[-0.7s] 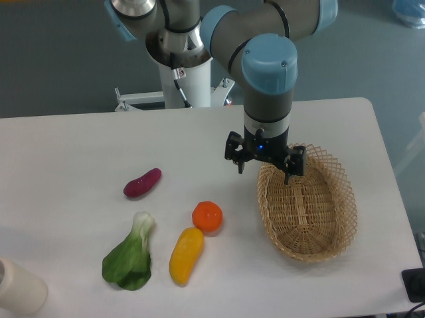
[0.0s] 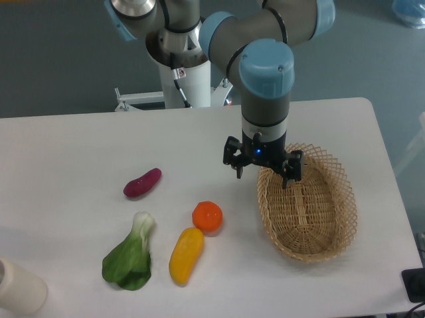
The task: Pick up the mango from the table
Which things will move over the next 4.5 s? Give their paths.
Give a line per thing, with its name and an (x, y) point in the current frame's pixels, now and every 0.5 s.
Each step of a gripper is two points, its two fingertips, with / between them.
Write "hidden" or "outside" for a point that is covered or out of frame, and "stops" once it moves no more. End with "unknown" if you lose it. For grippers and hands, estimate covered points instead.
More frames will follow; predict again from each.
yellow mango: (186, 256) (186, 256) (186, 256) (186, 256) (187, 257) (189, 259) (205, 253) (234, 237) (253, 224) (268, 213)
gripper: (283, 185)/(242, 175) (258, 204)/(219, 196) (228, 235)/(191, 228) (206, 250)/(171, 240) (208, 251)/(174, 241) (204, 250)/(183, 244) (210, 253)/(188, 247) (255, 225)/(231, 217) (284, 207)/(260, 198) (285, 207)/(261, 198)

